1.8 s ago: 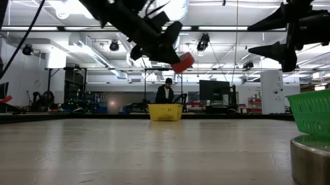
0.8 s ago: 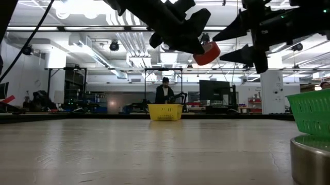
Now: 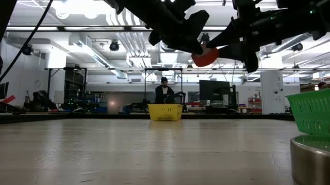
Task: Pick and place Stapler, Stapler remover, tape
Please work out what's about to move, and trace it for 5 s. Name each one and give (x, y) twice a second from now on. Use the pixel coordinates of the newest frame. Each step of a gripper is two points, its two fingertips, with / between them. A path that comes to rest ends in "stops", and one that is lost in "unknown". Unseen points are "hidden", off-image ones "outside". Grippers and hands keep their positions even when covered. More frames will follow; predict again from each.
red tape roll: (205, 55) (211, 45) (288, 51) (310, 69) (328, 85) (329, 90) hidden hidden hidden hidden hidden
robot's left gripper: (197, 51)/(199, 51) (190, 38)/(198, 36) (184, 38)/(192, 37) (183, 39)/(191, 38) (182, 41)/(190, 41) (181, 42)/(190, 41) (182, 42)/(190, 41) (182, 42)/(190, 41) (180, 45)/(188, 45) (179, 48)/(187, 47) (178, 48)/(186, 47)
robot's right gripper: (207, 46)/(209, 53) (214, 39)/(216, 46) (282, 43)/(281, 54) outside outside outside outside (322, 60)/(326, 74) outside outside outside

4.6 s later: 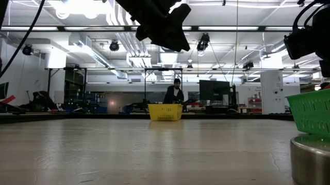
robot's left gripper: (179, 48)/(187, 47) (178, 48)/(186, 47) (177, 50)/(185, 50) (182, 57)/(184, 56) (168, 48)/(168, 48) (124, 42)/(124, 42) (102, 32)/(102, 32) (90, 39)/(89, 39) (87, 49)/(87, 49) stops
robot's right gripper: outside outside (329, 74)/(329, 74) (250, 43)/(250, 43) (229, 38)/(229, 38) (238, 50)/(238, 50) (246, 43)/(246, 43) (253, 44)/(253, 44) (254, 53)/(254, 53) stops

